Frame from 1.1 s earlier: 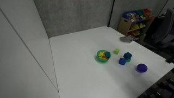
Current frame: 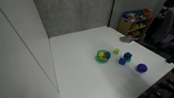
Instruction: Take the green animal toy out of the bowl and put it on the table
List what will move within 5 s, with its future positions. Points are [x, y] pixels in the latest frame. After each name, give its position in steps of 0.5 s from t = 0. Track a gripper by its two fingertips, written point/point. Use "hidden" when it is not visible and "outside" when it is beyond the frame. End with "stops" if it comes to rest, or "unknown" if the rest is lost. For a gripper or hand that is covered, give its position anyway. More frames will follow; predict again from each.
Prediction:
dark green animal toy: [108, 55] [108, 55] [108, 55] [108, 55] [108, 55] [108, 55] [108, 55] [108, 55] [109, 49] [113, 48] [115, 53]
gripper: [171, 8]/[162, 14] [149, 18]/[141, 21] [134, 28]/[127, 29] [126, 37]/[118, 38] [120, 45]/[113, 47] [116, 51]/[109, 53] [112, 53]/[105, 54] [109, 53]/[106, 54] [110, 48]/[107, 49] [118, 38]/[114, 39] [127, 28]/[120, 28]

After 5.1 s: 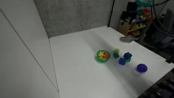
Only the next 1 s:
gripper: [130, 25]/[123, 25] [142, 19]/[135, 20] [151, 19]/[144, 21]

